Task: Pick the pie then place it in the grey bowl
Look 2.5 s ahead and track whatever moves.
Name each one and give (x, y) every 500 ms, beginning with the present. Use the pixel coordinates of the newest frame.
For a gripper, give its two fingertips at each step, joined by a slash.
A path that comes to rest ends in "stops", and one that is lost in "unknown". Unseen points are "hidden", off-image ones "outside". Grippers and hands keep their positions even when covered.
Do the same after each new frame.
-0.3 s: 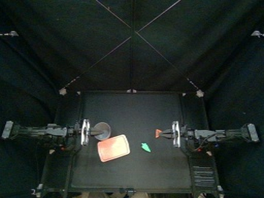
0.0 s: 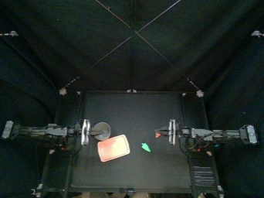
right gripper: (155, 131)/(155, 131) (156, 129)/(156, 130) (157, 128)/(156, 130) (155, 128)/(156, 135) (153, 130)/(157, 139) (153, 132)/(159, 139)

